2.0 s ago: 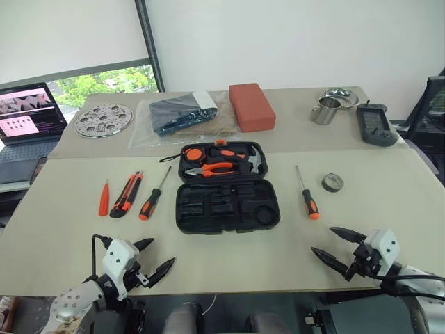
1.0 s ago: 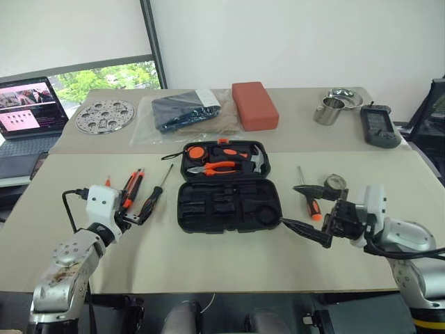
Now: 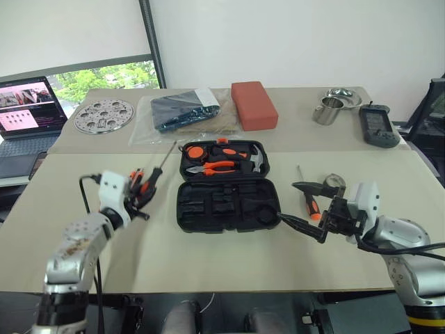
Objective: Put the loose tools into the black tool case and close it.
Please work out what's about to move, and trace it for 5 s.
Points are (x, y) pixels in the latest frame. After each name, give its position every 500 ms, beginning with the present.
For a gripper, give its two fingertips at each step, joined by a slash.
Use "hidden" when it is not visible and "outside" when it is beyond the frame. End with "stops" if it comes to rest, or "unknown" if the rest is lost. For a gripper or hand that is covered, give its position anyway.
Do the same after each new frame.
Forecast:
black and orange screwdriver: (156, 173) (176, 177) (196, 181) (213, 184) stops
black and orange screwdriver: (310, 196) (310, 195) (309, 195) (309, 194) (309, 194) (309, 194) (307, 194) (305, 194) (305, 194) (305, 193) (300, 183)
left gripper: (144, 184)/(155, 189) (163, 182)/(171, 189) (182, 180)/(186, 190) (197, 179)/(199, 191) (211, 167)/(211, 184) (224, 162)/(222, 176) (223, 176)/(222, 183) (222, 181)/(221, 185) (222, 182)/(221, 186) (213, 178)/(211, 200) (206, 174)/(204, 208)
right gripper: (291, 184)/(277, 214) (302, 185)/(285, 213) (312, 186)/(294, 212) (320, 186)/(300, 211) (318, 185)/(299, 210) (317, 184)/(298, 210) (317, 184)/(297, 210) (316, 184)/(296, 209) (315, 186)/(295, 211) (316, 193)/(299, 206) (310, 189)/(300, 195)

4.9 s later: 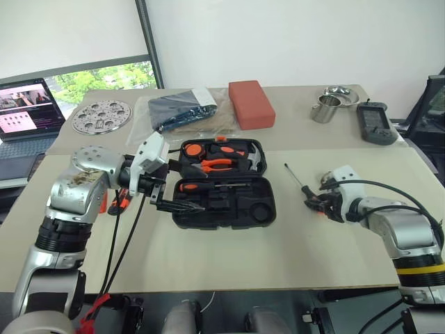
black and orange screwdriver: (306, 191) (277, 151) (251, 180) (240, 191) (239, 194) (237, 196) (233, 195) stops
orange and black utility knife: (126, 192) (122, 194) (123, 193) (124, 193) (123, 193) (122, 193) (119, 194) (117, 195) (118, 195) stops
left gripper: (208, 175)/(205, 209) (197, 170)/(202, 203) (173, 183)/(183, 214) (164, 187)/(176, 217) (164, 185)/(176, 214) (165, 183)/(176, 213) (161, 186)/(174, 214) (157, 184)/(171, 212) (134, 190)/(148, 208) (107, 199)/(119, 204) (91, 203)/(103, 201)
right gripper: (315, 197)/(304, 202) (291, 157)/(282, 166) (264, 175)/(258, 186) (251, 183)/(248, 194) (243, 182)/(242, 195) (229, 183)/(228, 189) (228, 186)/(226, 191) (226, 187)/(224, 191) (226, 177)/(222, 192) (227, 166)/(219, 192) (232, 158)/(223, 189)

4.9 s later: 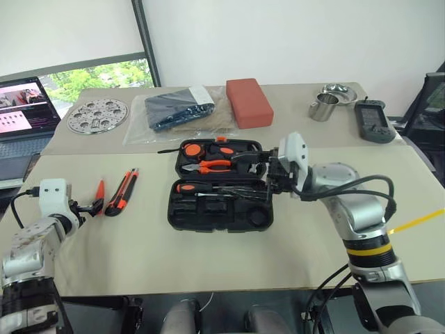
orange voltage tester pen: (99, 197) (95, 195) (91, 193) (145, 178) (198, 184) (197, 200) stops
left gripper: (92, 204)/(104, 201) (89, 201)/(99, 200) (85, 198)/(95, 198) (136, 178)/(141, 185) (186, 180)/(188, 191) (189, 195)/(191, 206) (192, 193)/(194, 206) (200, 174)/(202, 193) (210, 193)/(208, 197) (204, 199)/(203, 204) (207, 194)/(205, 198)
right gripper: (231, 159)/(222, 190) (235, 156)/(226, 187) (239, 154)/(229, 185) (251, 158)/(240, 189) (266, 166)/(254, 196) (272, 170)/(260, 200) (272, 169)/(259, 198) stops

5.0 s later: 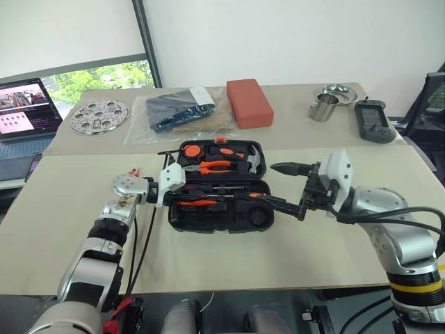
black and orange screwdriver: (234, 196) (234, 196) (234, 196) (236, 196) (237, 196) (240, 194) stops
orange voltage tester pen: (198, 202) (198, 202) (198, 202) (199, 202) (200, 202) (204, 202) stops
orange and black utility knife: (122, 193) (123, 193) (123, 194) (124, 193) (126, 193) hidden hidden (125, 192) (140, 180) (185, 181) (220, 212)
black tool case: (221, 186) (221, 186) (221, 186) (222, 186) (223, 187) (227, 186) stops
left gripper: (207, 194)/(205, 198) (209, 194)/(207, 198) (210, 193)/(208, 198) (205, 195)/(203, 199) (200, 195)/(199, 199) (192, 174)/(190, 179) (154, 179)/(163, 181) (121, 196)/(139, 195) (136, 182)/(149, 185) (179, 178)/(188, 191) (213, 206)/(215, 223)
right gripper: (270, 166)/(257, 196) (269, 167)/(256, 197) (269, 168)/(255, 198) (269, 169)/(256, 198) (270, 168)/(257, 197) (269, 167)/(255, 197) (261, 168)/(249, 198) (253, 169)/(242, 200) (256, 170)/(244, 200) (269, 180)/(259, 210) (286, 192)/(277, 222)

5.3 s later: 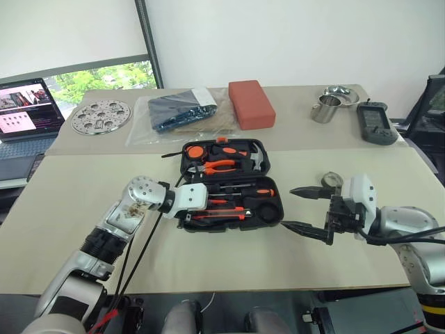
roll of black tape: (332, 182) (332, 182) (332, 182) (332, 182) (331, 181) (331, 181) (324, 181) (308, 181) (293, 180) (272, 209) (268, 212)
left gripper: (213, 209)/(216, 224) (221, 208)/(221, 219) (230, 206)/(229, 213) (233, 204)/(231, 210) (235, 191)/(234, 204) (236, 179)/(238, 198) (229, 172)/(233, 201) (223, 175)/(228, 206) (216, 177)/(222, 210) (215, 182)/(221, 214) (198, 161)/(209, 189)
right gripper: (289, 191)/(280, 222) (289, 190)/(279, 221) (288, 188)/(278, 219) (291, 186)/(280, 216) (311, 179)/(295, 204) (330, 173)/(310, 192) (329, 172)/(311, 187) (311, 175)/(298, 187) (293, 178)/(286, 186) (273, 207)/(266, 219) (268, 183)/(260, 209)

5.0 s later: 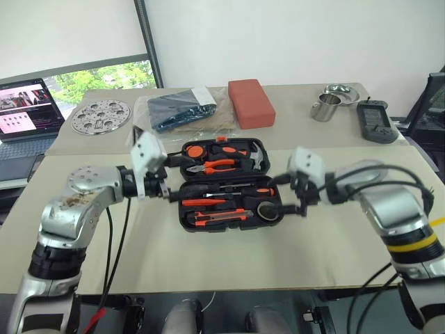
black and orange screwdriver: (213, 187) (213, 187) (209, 188) (207, 188) (205, 190) (203, 191) (202, 192) (204, 193) (207, 190) hidden hidden
black and orange screwdriver: (243, 193) (242, 193) (238, 193) (236, 193) (233, 196) (231, 198) (230, 198) (232, 198) (234, 195) hidden hidden
orange voltage tester pen: (205, 202) (204, 202) (200, 202) (198, 202) (194, 204) (191, 205) (190, 206) (193, 207) (195, 202) hidden hidden
orange and black utility knife: (220, 217) (219, 217) (216, 218) (213, 218) (209, 220) (206, 221) (205, 222) (208, 222) (211, 217) hidden hidden
roll of black tape: (268, 212) (268, 211) (264, 211) (261, 210) (257, 215) (254, 218) (254, 218) (258, 217) (260, 212) hidden hidden
black tool case: (229, 185) (229, 185) (225, 185) (222, 185) (219, 187) (217, 186) (216, 183) (219, 182) (222, 189) (221, 207) (221, 206)
left gripper: (198, 161)/(209, 189) (174, 151)/(176, 156) (186, 159)/(184, 165) (185, 160)/(183, 166) (177, 159)/(178, 165) (173, 157)/(175, 163) (171, 155)/(173, 161) (168, 153)/(170, 160) (163, 171)/(163, 181) (159, 184)/(155, 213) (177, 150)/(183, 179)
right gripper: (268, 183)/(260, 209) (265, 142)/(262, 147) (261, 150)/(257, 155) (264, 154)/(260, 158) (261, 154)/(258, 158) (259, 153)/(257, 158) (261, 153)/(258, 158) (267, 154)/(264, 159) (279, 172)/(278, 181) (291, 216)/(294, 238) (267, 232)/(265, 242)

